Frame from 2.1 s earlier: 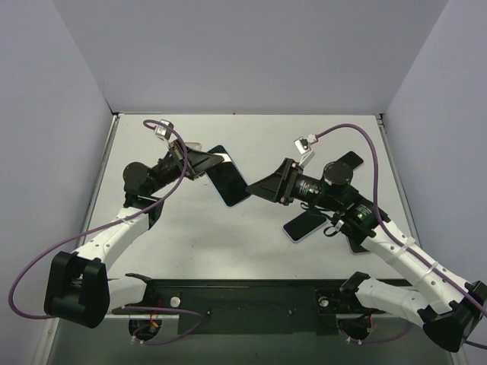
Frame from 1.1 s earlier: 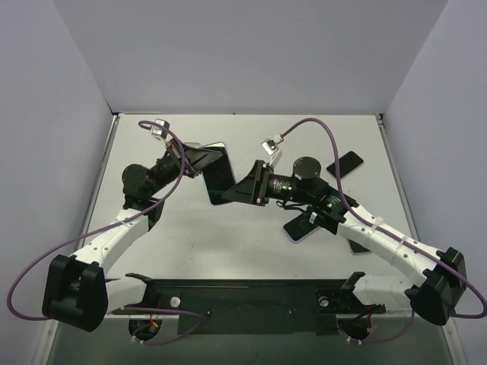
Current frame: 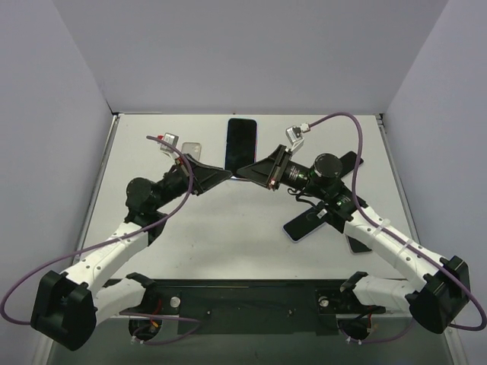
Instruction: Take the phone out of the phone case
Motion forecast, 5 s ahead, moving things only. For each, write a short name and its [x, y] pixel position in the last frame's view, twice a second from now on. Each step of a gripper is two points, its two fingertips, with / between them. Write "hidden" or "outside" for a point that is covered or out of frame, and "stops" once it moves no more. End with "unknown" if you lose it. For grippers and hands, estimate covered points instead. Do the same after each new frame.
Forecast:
black phone with purple edge: [241, 149] [236, 154] [238, 146] [239, 151] [238, 151] [250, 157] [273, 164] [307, 149] [320, 147] [329, 148] [330, 146]
light blue phone case: [241, 150] [235, 154] [236, 147] [238, 153] [238, 152] [225, 156] [207, 162] stops
robot's left gripper: [232, 171]/[232, 172] [228, 178]/[229, 181] [221, 186]/[221, 186] [223, 181]/[226, 190] [225, 174]/[226, 178] [222, 162]/[222, 162] [201, 175]/[201, 175] [196, 165]/[202, 163] [202, 165]/[206, 164] [191, 158]/[202, 156] [198, 159]/[207, 157]
robot's right gripper: [238, 170]/[239, 171] [237, 175]/[236, 176] [242, 162]/[241, 164] [242, 171]/[241, 172] [240, 171]/[240, 172] [239, 178]/[240, 179] [273, 182]/[275, 183] [304, 156]/[306, 158] [310, 152]/[311, 154] [318, 153]/[319, 155] [318, 147]/[323, 158]

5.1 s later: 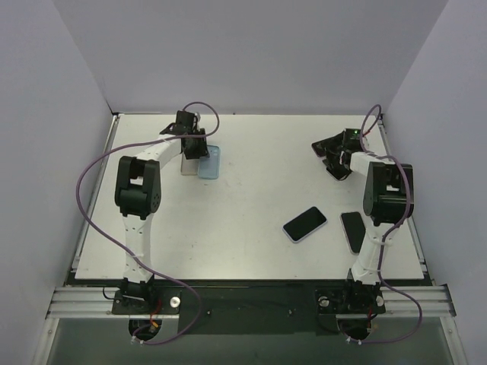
light blue phone case: [209, 162] [215, 162] [219, 162] stops
black phone with teal edge: [305, 224] [305, 224] [305, 224] [305, 224] [305, 224] [305, 224] [305, 224] [305, 224] [300, 222] [287, 217] [278, 219]
lavender phone case: [305, 224] [305, 224] [305, 224] [305, 224] [305, 224] [305, 224] [305, 224] [305, 224] [300, 222] [287, 218] [278, 220]
robot's left gripper: [199, 158]/[208, 156] [205, 157]/[208, 157] [208, 158]/[210, 157] [205, 151]/[224, 146] [216, 179]/[232, 180] [218, 189]/[234, 192] [219, 190]/[235, 194] [220, 191]/[236, 195] [217, 188]/[232, 186] [248, 207]/[256, 196] [268, 207]/[275, 202]
robot's right gripper: [319, 148]/[324, 160] [323, 148]/[333, 161] [319, 162]/[332, 174] [309, 209]/[332, 226] [297, 214]/[320, 229] [294, 212]/[316, 226] [298, 212]/[321, 227] [297, 216]/[316, 230] [297, 220]/[317, 228] [273, 215]/[293, 213] [262, 223]/[281, 217]

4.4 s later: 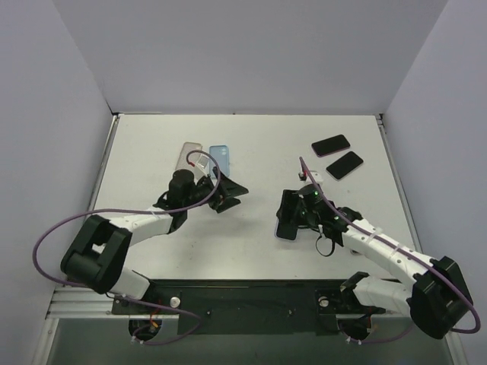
black phone with teal edge: [288, 217] [280, 219] [271, 221] [253, 208] [241, 196] [236, 193] [231, 189] [222, 182] [215, 176] stops
lavender phone case: [288, 217] [280, 219] [271, 221] [253, 208] [241, 196] [236, 193] [231, 189] [222, 182] [215, 176] stops
robot's left gripper: [240, 201]/[247, 190] [264, 204]/[271, 198] [273, 207]/[274, 206] [241, 176]/[242, 176] [245, 180]/[245, 180] [254, 189]/[253, 189] [252, 169]/[251, 169] [215, 160]/[215, 160] [209, 156]/[208, 155] [207, 154]/[206, 153] [208, 157]/[207, 156]
robot's right gripper: [279, 214]/[299, 214] [263, 222]/[282, 216] [262, 222]/[282, 215] [259, 223]/[275, 215] [252, 230]/[253, 229] [249, 244]/[249, 241] [246, 221]/[253, 212] [242, 205]/[251, 203] [218, 204]/[222, 201] [215, 204]/[216, 202] [213, 209]/[214, 204]

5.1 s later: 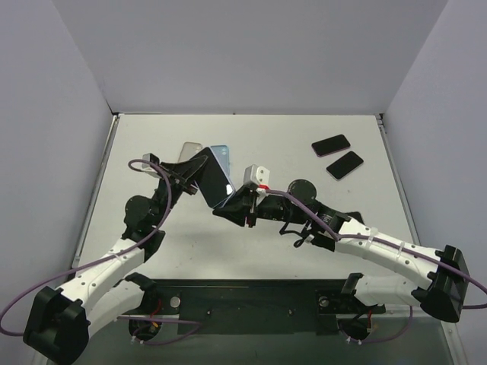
black phone with teal edge: [212, 178] [216, 181] [220, 185] [220, 184] [215, 184] [216, 183] [219, 182] [215, 181] [211, 178] stops
lavender phone case: [212, 178] [216, 181] [220, 185] [220, 184] [215, 184] [216, 183] [219, 182] [216, 181] [211, 178] stops
robot's left gripper: [210, 158]/[208, 156] [211, 157]/[209, 156] [225, 161]/[224, 160] [226, 163]/[225, 162] [216, 163]/[213, 163] [225, 157]/[224, 157] [226, 158]/[226, 158] [222, 159]/[221, 159] [215, 154]/[213, 154] [215, 152]/[213, 151] [220, 155]/[219, 154]
robot's right gripper: [214, 209]/[216, 203] [240, 219]/[248, 212] [236, 212]/[239, 206] [233, 221]/[233, 218] [238, 192]/[240, 190] [234, 215]/[237, 206] [229, 222]/[231, 213] [224, 217]/[224, 215] [220, 210]/[221, 204] [217, 210]/[217, 204] [221, 213]/[230, 194]

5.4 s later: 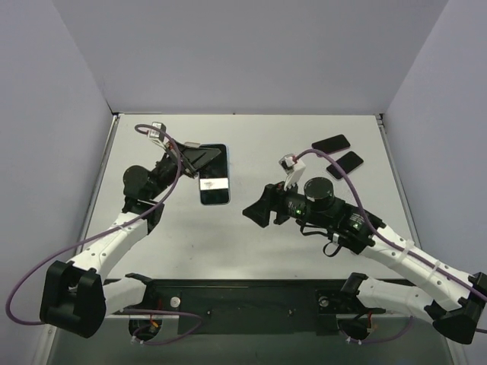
black phone with teal edge: [214, 174] [215, 172] [215, 170] [220, 166] [229, 154] [230, 158] [230, 165] [277, 168] [336, 176] [359, 185] [358, 179]
lavender phone case: [214, 174] [215, 172] [215, 170] [220, 166] [228, 155] [228, 157] [227, 161] [206, 187] [192, 216] [187, 219] [187, 220]
robot's left gripper: [220, 150]/[219, 149] [221, 147]/[220, 146] [220, 146]/[219, 145] [223, 164]/[219, 161] [219, 179]/[217, 183] [219, 176]/[217, 182] [218, 169]/[219, 169] [200, 200]/[201, 199] [183, 221]/[184, 221] [167, 222]/[186, 216] [172, 209]/[192, 203]
robot's right gripper: [244, 211]/[259, 204] [225, 196]/[232, 198] [221, 188]/[226, 191] [216, 177]/[217, 178] [225, 165]/[225, 166] [228, 163]/[227, 165] [223, 175]/[223, 176] [273, 172]/[274, 173] [338, 187]/[340, 189] [356, 190]/[357, 192] [351, 173]/[358, 188]

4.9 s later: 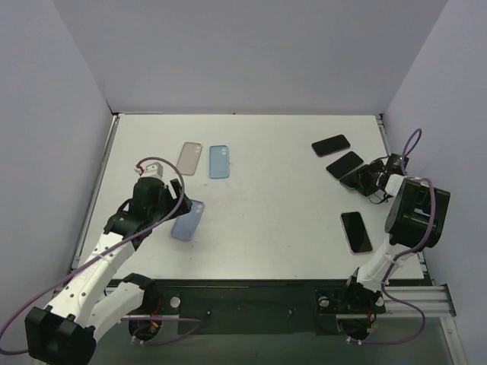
black phone in pale thin case: [356, 232] [356, 232] [349, 229] [342, 225] [335, 222] [323, 218] [311, 214] [278, 218] [256, 223] [249, 209] [238, 185]
robot's left gripper: [170, 209]/[191, 202] [185, 208]/[205, 205] [194, 207]/[213, 207] [196, 204]/[214, 204] [196, 204]/[215, 203] [200, 203]/[218, 203] [218, 197]/[230, 194] [236, 201]/[245, 193] [243, 207]/[254, 204] [229, 187]/[230, 187] [220, 173]/[220, 172]
robot's right gripper: [351, 177]/[355, 187] [361, 194]/[377, 215] [350, 217]/[363, 239] [329, 220]/[350, 237] [328, 215]/[350, 228] [327, 219]/[345, 231] [306, 215]/[324, 222] [262, 224]/[279, 219] [248, 231]/[264, 219] [247, 223]/[269, 213] [246, 187]/[249, 189]

